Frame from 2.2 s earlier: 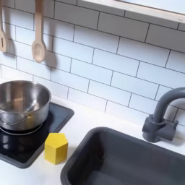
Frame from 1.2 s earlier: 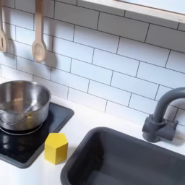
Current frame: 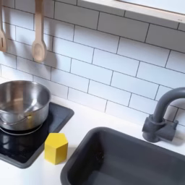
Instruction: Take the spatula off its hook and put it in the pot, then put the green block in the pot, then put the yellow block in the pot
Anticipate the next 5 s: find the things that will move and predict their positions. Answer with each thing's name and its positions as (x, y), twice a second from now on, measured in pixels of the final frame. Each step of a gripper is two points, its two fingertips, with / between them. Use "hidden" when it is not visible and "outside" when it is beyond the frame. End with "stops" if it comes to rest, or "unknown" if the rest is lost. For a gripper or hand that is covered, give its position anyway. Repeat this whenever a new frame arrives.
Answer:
black robot gripper: outside outside outside (4, 22)/(0, 16) (8, 24)/(0, 17) (10, 23)/(1, 17) (10, 24)/(1, 17) (10, 22)/(5, 16) (9, 21)/(8, 16) stops

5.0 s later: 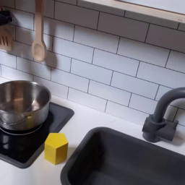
slotted wooden spatula: (1, 23) (0, 19) (0, 17) hidden hidden hidden hidden (4, 42) (9, 52) (11, 65) (15, 69)
black robot gripper: (10, 20)/(9, 15) (1, 17)/(0, 12) (1, 14)/(0, 10) outside outside outside outside (10, 41)/(14, 35) (14, 54)/(19, 47) (16, 68)/(21, 60) (20, 74)/(25, 65)

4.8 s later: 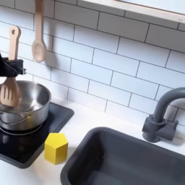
slotted wooden spatula: (12, 70) (18, 70) (22, 77) (24, 84) (27, 90) (22, 88) (18, 84) (17, 78) (26, 80) (32, 85) (22, 84)
black robot gripper: (16, 74)/(22, 65) (24, 76)/(28, 66) (28, 84)/(32, 74) (30, 91)/(34, 80) (31, 99)/(37, 87) (27, 96)/(32, 84) (25, 91)/(28, 80) (25, 83)/(27, 74) (34, 87)/(36, 77) (39, 93)/(42, 82) (28, 92)/(32, 81)

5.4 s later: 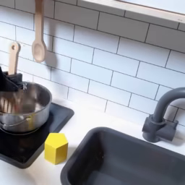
slotted wooden spatula: (11, 83) (19, 78) (26, 75) (33, 79) (35, 80) (24, 74) (12, 68) (13, 68) (21, 72) (22, 79) (18, 88)
stainless steel pot: (22, 107) (20, 106) (18, 105) (18, 105) (18, 105) (17, 104) (17, 103) stops
black robot gripper: (17, 89)/(21, 79) (26, 83)/(28, 73) (34, 79)/(35, 70) (41, 83)/(43, 75) (42, 85)/(45, 76) (31, 79)/(33, 70) (20, 72)/(22, 63) (21, 71)/(22, 63) (29, 75)/(30, 67) (31, 71)/(30, 67) (30, 62)/(26, 64)

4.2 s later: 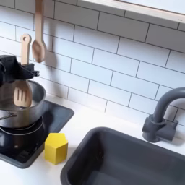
slotted wooden spatula: (24, 73) (20, 82) (17, 91) (15, 95) stops
black robot gripper: (32, 76)/(33, 68) (31, 67)/(29, 66) (29, 58)/(24, 63) (27, 53)/(21, 61) (24, 49)/(19, 60) (16, 41)/(11, 54) outside outside outside outside outside

